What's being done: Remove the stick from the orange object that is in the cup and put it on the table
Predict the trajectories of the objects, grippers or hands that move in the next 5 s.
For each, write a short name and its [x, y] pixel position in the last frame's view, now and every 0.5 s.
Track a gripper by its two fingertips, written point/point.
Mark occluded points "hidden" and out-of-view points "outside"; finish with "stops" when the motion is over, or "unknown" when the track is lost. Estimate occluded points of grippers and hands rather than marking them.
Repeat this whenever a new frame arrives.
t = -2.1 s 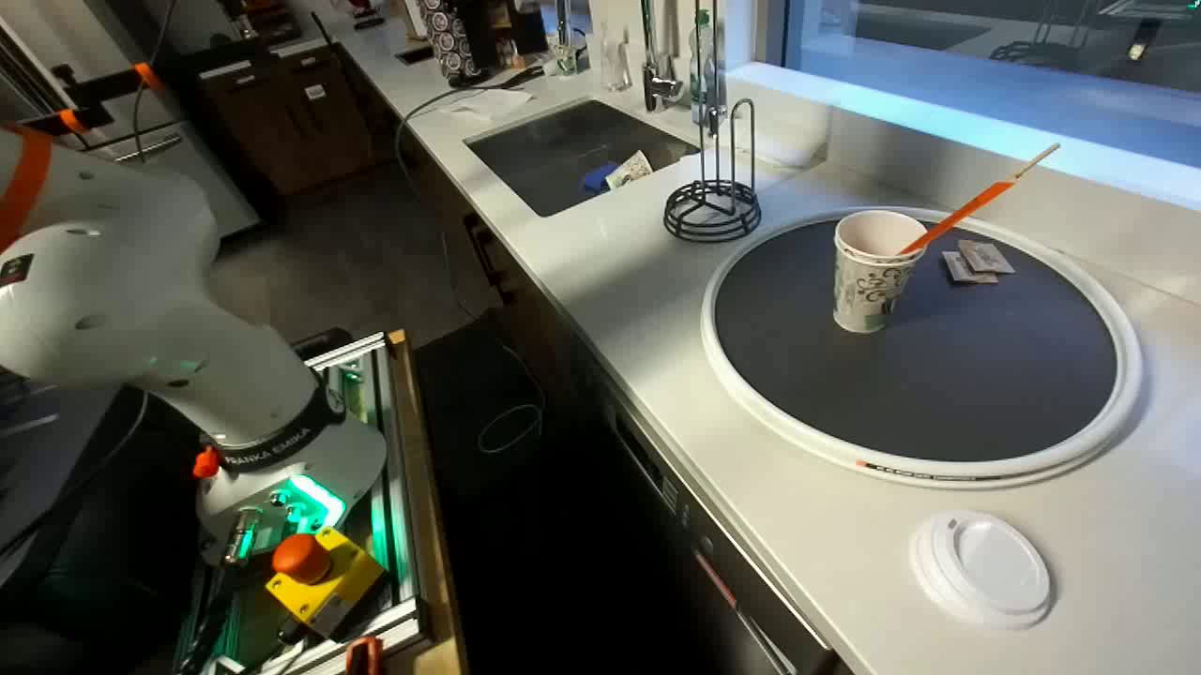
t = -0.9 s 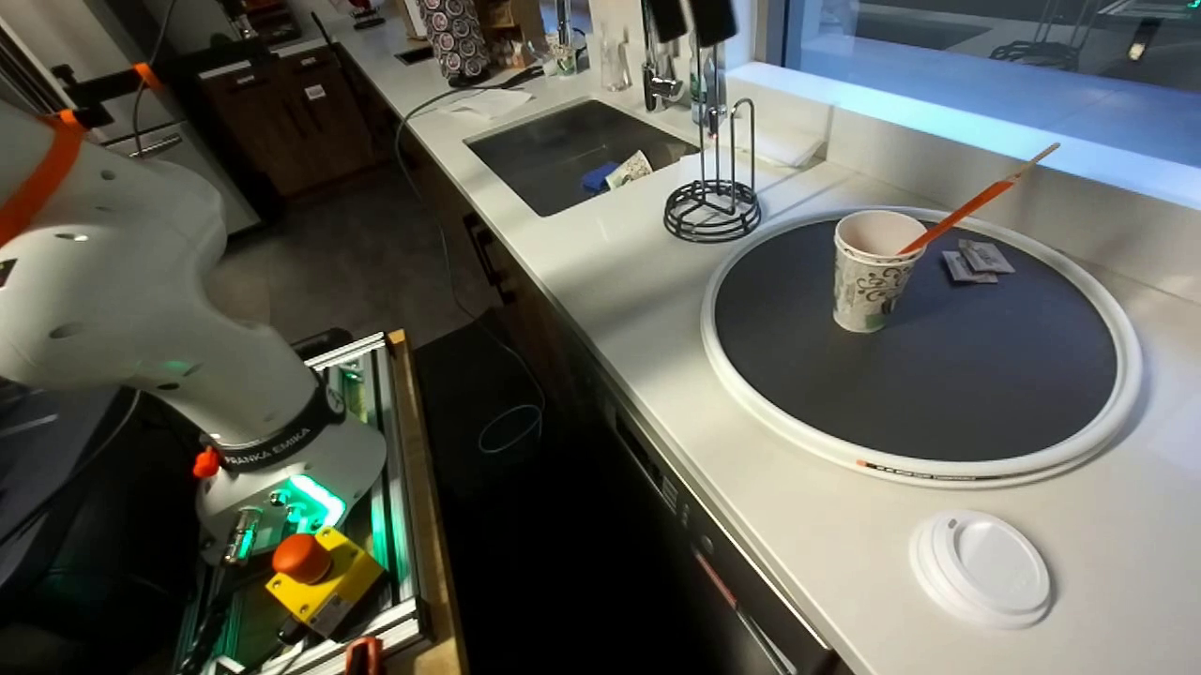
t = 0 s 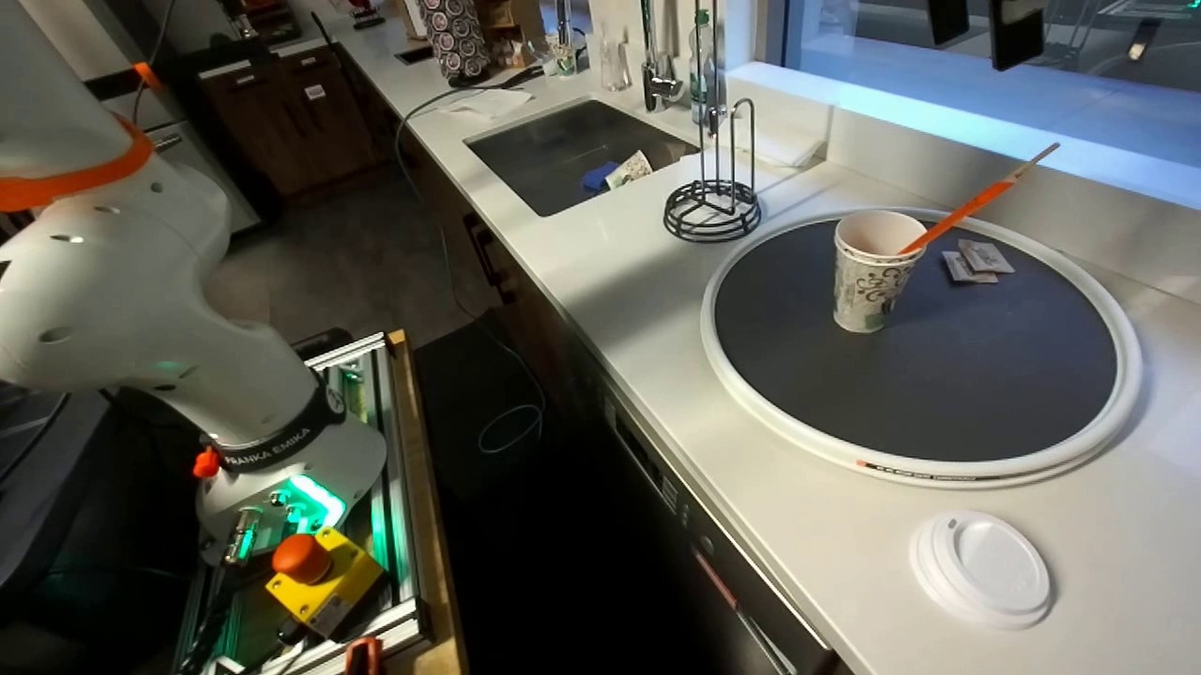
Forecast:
gripper: [1022, 62]/[955, 42] [987, 80]/[964, 40] [1016, 128]/[1001, 73] [1042, 170]/[1023, 112] [1033, 181]/[1021, 146] [1036, 188]/[1023, 152] [1032, 175]/[1030, 170] [1052, 162]/[1050, 158] [1045, 161]/[1044, 157] [1040, 179]/[1030, 162] [1042, 170]/[1040, 166]

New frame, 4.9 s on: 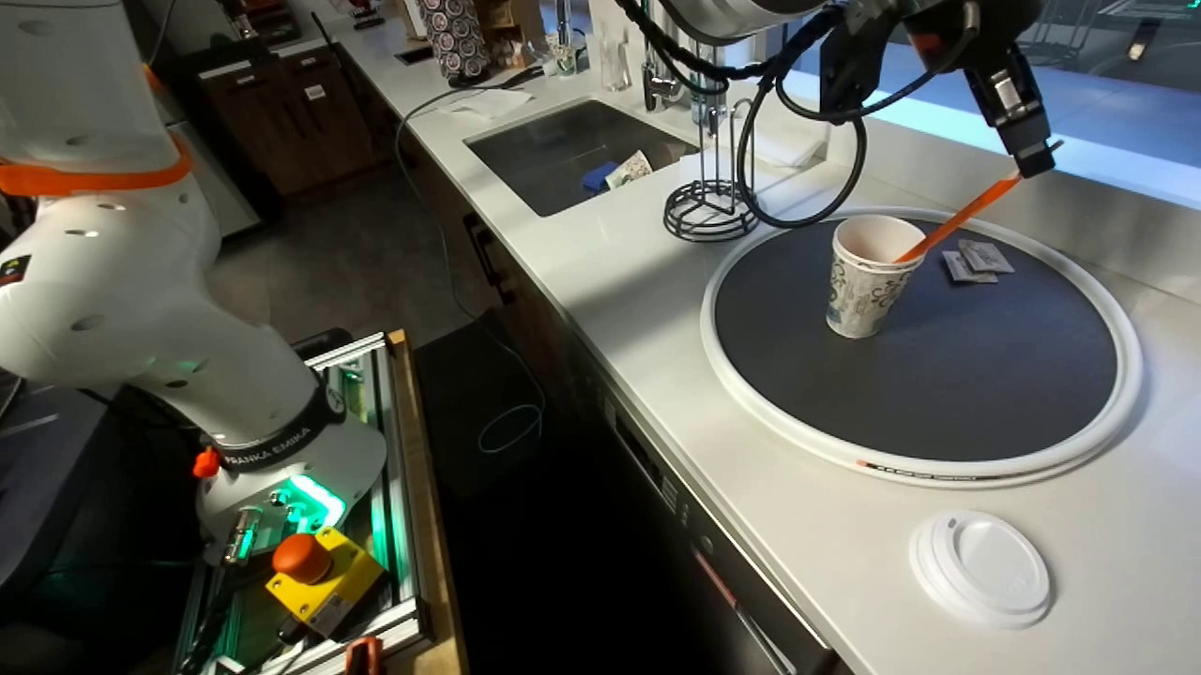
thin wooden stick: [957, 217] [960, 216] [949, 217] [957, 211] [981, 184] [1022, 126] [1056, 59] [1070, 25] [1076, 4] [994, 68] [909, 141]
gripper: [1040, 171]/[1037, 168] [1053, 167]/[1048, 158] [1042, 166]/[1036, 157] [1051, 147]/[1049, 144] [1086, 108]/[1083, 105] [1141, 27]/[1137, 24] outside outside outside outside [1048, 58]/[1046, 54]

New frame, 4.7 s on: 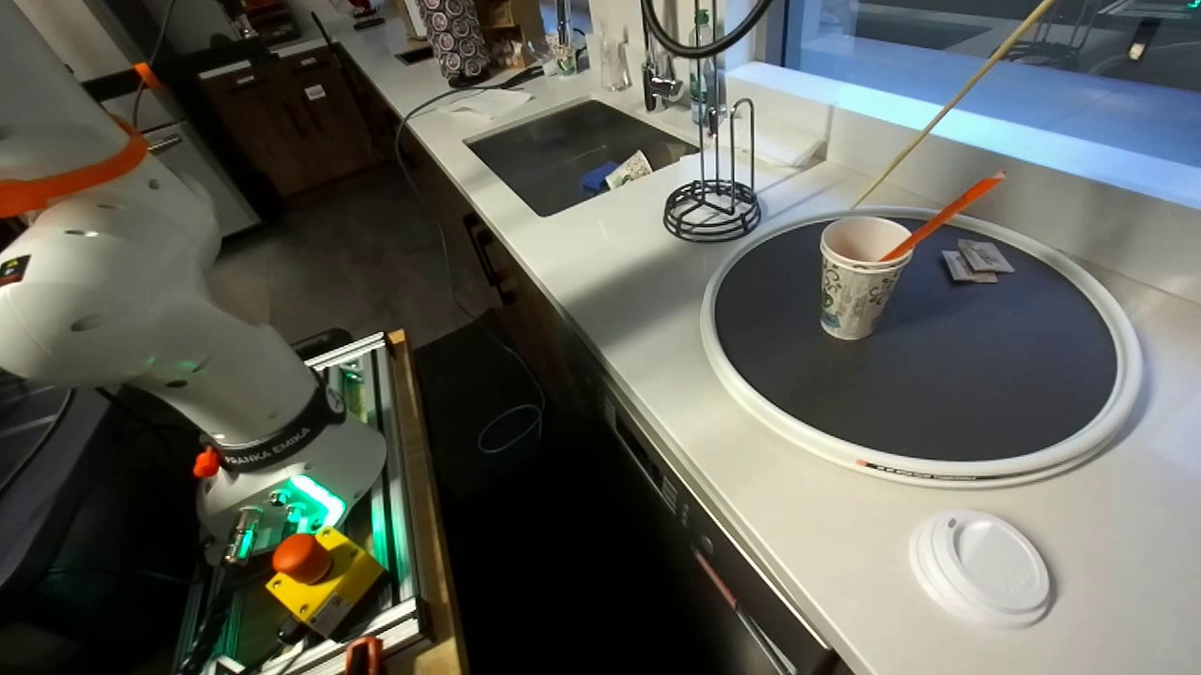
thin wooden stick: [957, 99] [885, 162] [861, 218] [849, 273] [837, 328] [845, 357] [857, 381] [868, 405] stops
gripper: outside [1021, 93]/[1020, 89] [969, 196]/[969, 191] [942, 282]/[942, 277] [937, 330]/[937, 326] [949, 352]/[951, 347] [951, 370]/[962, 341] [976, 354]/[1000, 288] [1021, 302]/[1046, 226] [1026, 234]/[1037, 161] [995, 202]/[993, 136]

